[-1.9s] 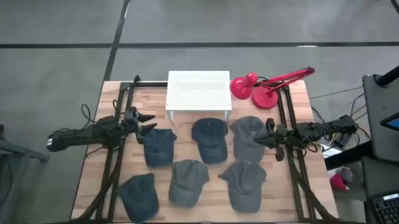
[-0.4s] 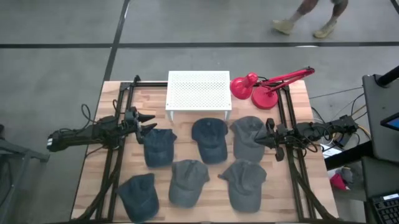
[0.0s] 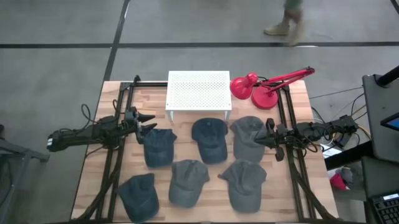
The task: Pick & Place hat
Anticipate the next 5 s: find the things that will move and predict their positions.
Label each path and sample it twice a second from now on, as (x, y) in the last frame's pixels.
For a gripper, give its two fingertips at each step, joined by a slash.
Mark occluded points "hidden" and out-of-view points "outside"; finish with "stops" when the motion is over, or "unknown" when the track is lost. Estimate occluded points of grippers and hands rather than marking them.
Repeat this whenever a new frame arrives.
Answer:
robot's right gripper: (255, 141)/(254, 141) (255, 141)/(254, 141) (257, 137)/(257, 137) (253, 130)/(253, 129) (260, 135)/(261, 134) (250, 139)/(257, 136) (249, 140)/(261, 138) (246, 136)/(257, 136) (249, 140)/(259, 141) (252, 140)/(252, 140) (249, 134)/(249, 134)

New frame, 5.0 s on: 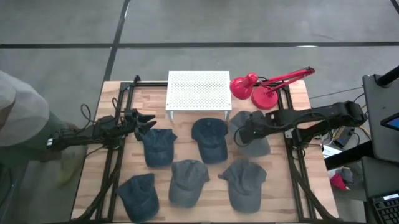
gray baseball cap: (249, 133) (234, 122) (213, 113) (201, 95) (210, 83) (212, 85) (215, 85) stops
robot's right gripper: (249, 134)/(249, 134) (237, 123)/(237, 123) (216, 112)/(216, 112) (204, 94)/(204, 94) (212, 83)/(212, 83) (214, 85)/(214, 85) (214, 85)/(214, 85) (217, 85)/(217, 85) stops

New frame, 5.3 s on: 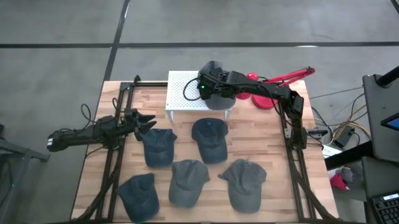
robot's right gripper: (217, 85)/(217, 85) (215, 84)/(215, 84) (215, 86)/(215, 86) (216, 87)/(218, 86) (213, 87)/(222, 86) (212, 94)/(225, 90) (208, 111)/(220, 105) (211, 126)/(222, 120) (219, 142)/(232, 137) (223, 152)/(236, 149) (234, 161)/(248, 158)

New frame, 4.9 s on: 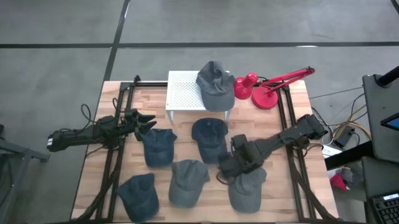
gray baseball cap: (244, 185) (244, 185) (244, 185) (244, 185) (244, 185) (244, 185) (244, 185) (244, 185) (244, 182) (244, 175) (244, 167)
robot's right gripper: (231, 159)/(245, 156) (247, 170)/(261, 167) (247, 175)/(260, 172) (242, 181)/(255, 179) (241, 181)/(254, 180) (238, 182)/(250, 182) (241, 183)/(249, 182) (243, 183)/(245, 183) (248, 180)/(248, 180) (248, 174)/(248, 174) (245, 165)/(245, 165)

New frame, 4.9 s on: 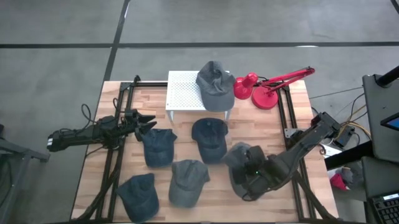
gray baseball cap: (244, 170) (240, 154) (231, 134) (227, 111) (223, 91) (220, 84) (217, 84) stops
robot's right gripper: (246, 167)/(246, 167) (242, 153)/(242, 153) (234, 132)/(234, 132) (230, 104)/(230, 104) (224, 85)/(225, 85) (222, 80)/(222, 80) (218, 80)/(219, 80) stops

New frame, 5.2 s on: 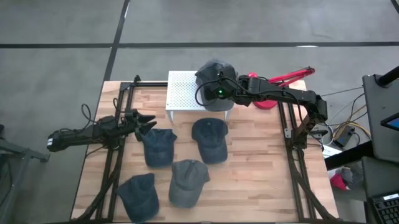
robot's right gripper: (218, 82)/(218, 82) (218, 81)/(219, 81) (214, 81)/(225, 79) (216, 84)/(232, 82) (217, 85)/(233, 85) (216, 83)/(232, 81) (217, 99)/(233, 95) (214, 118)/(230, 110) (215, 140)/(230, 132) (205, 152)/(220, 145) (191, 169)/(205, 165)

